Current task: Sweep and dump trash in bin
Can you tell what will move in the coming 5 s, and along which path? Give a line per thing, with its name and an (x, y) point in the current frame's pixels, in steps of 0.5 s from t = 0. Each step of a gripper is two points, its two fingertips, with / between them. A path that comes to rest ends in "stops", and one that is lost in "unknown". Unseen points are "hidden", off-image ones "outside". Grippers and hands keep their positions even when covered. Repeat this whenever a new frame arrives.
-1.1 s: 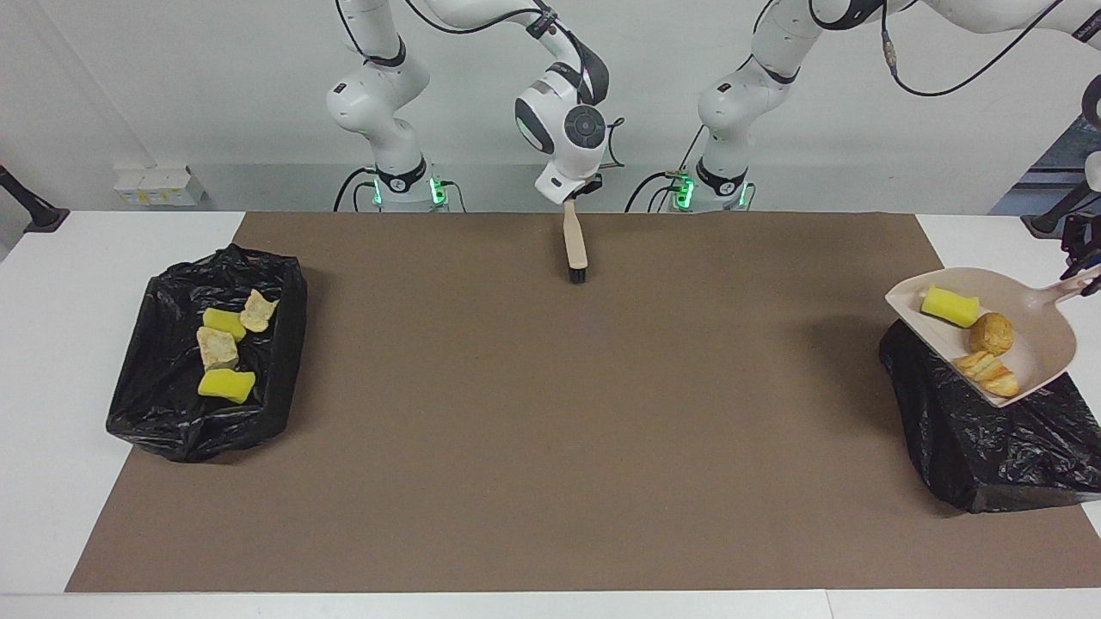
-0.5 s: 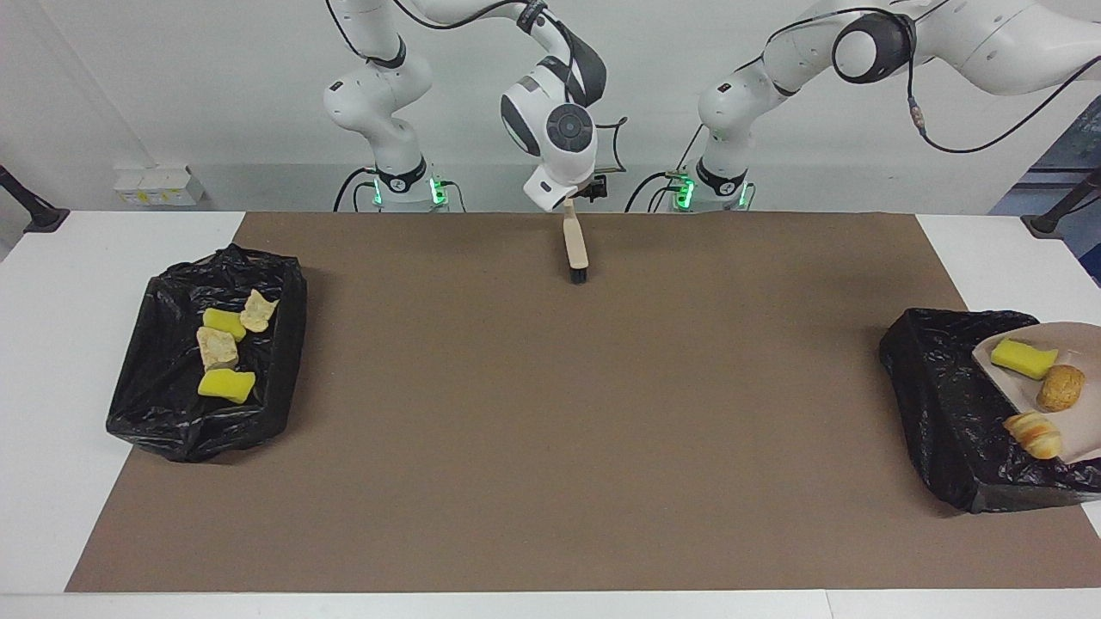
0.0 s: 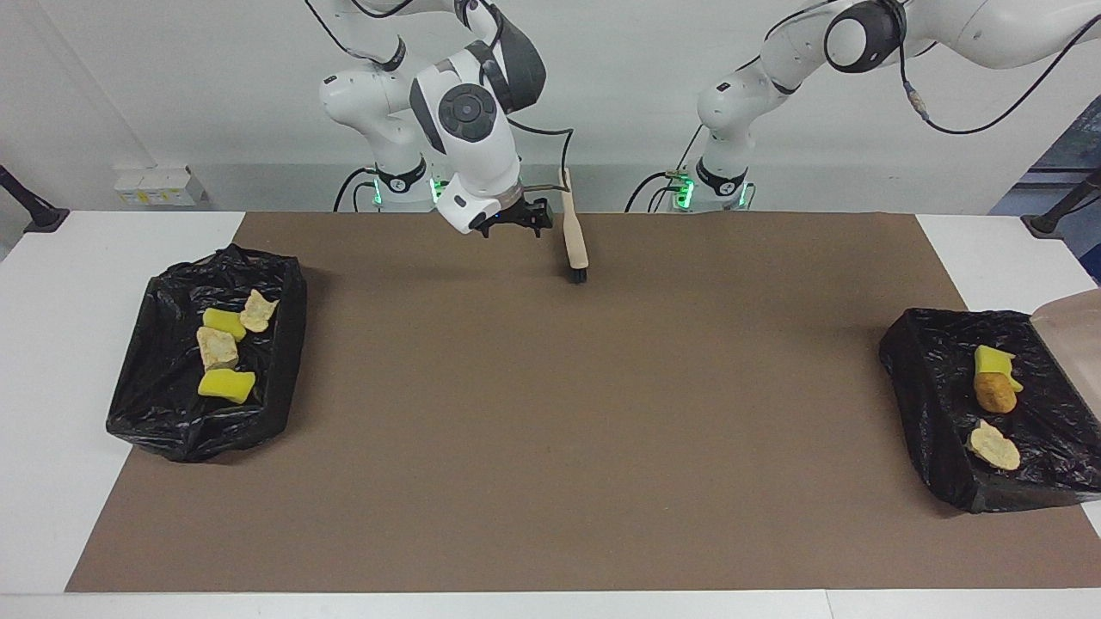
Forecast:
beige dustpan: (1094, 347) (1040, 336) (869, 356) (730, 378) (664, 385) (628, 382) (594, 379) stops
robot's left gripper: outside outside (965, 312)/(975, 327) (775, 313)/(789, 324) (626, 306)/(641, 311) (586, 309)/(602, 311) (581, 311)/(603, 312) (608, 312)/(657, 314) (769, 296)/(828, 305) (842, 233)/(906, 244) (844, 222)/(908, 232)
robot's right gripper: (492, 234)/(540, 233) (429, 260)/(479, 254) (364, 269)/(417, 265) (260, 257)/(314, 264) (215, 206)/(269, 217) (208, 186)/(264, 196) (246, 208)/(306, 212) (267, 219)/(327, 221) (246, 204)/(306, 207) (239, 198)/(300, 201) (237, 192)/(297, 196)

